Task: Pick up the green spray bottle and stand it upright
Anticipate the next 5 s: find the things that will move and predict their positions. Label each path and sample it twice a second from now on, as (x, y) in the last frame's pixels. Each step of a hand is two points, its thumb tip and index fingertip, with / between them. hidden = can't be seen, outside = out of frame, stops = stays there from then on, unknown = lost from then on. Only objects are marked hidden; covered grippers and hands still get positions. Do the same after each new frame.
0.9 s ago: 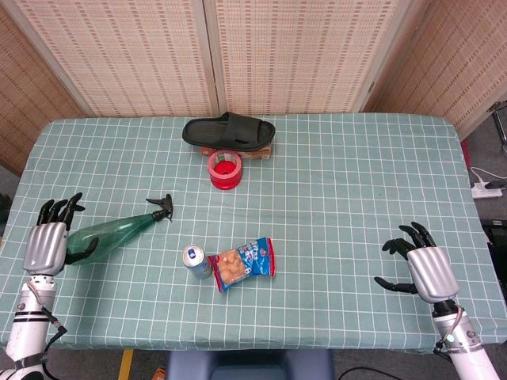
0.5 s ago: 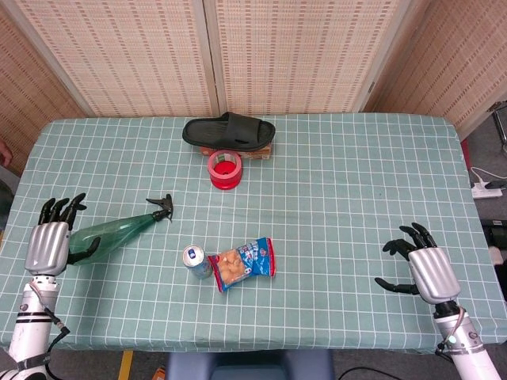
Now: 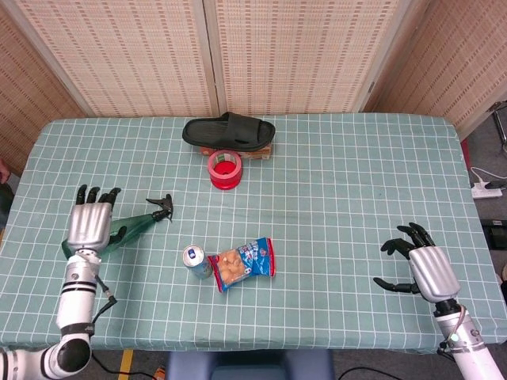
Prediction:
green spray bottle: (113, 234) (113, 234) (113, 234) (113, 234) (113, 234) (113, 234) (111, 232) (112, 219) (138, 164) (159, 152) (154, 155)
left robot hand: (124, 228)/(119, 189) (146, 222)/(142, 197) (146, 221)/(137, 199) (157, 219)/(151, 203) (154, 217)/(144, 200) (150, 220)/(138, 205) (146, 219)/(133, 204) (145, 204)/(129, 188) (153, 164)/(136, 146) (158, 150)/(144, 134) (154, 153)/(136, 138)

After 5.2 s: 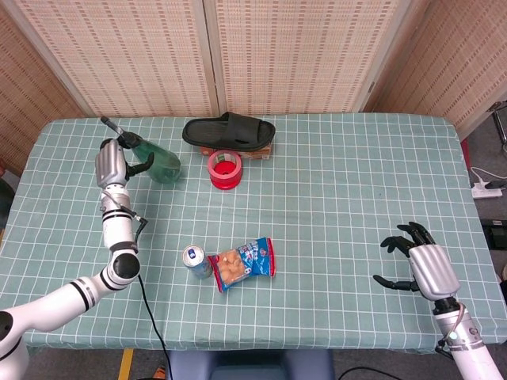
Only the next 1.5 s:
left robot hand: (152, 154)/(133, 139) (156, 162)/(134, 144) (160, 165)/(134, 139) (162, 169)/(132, 133)

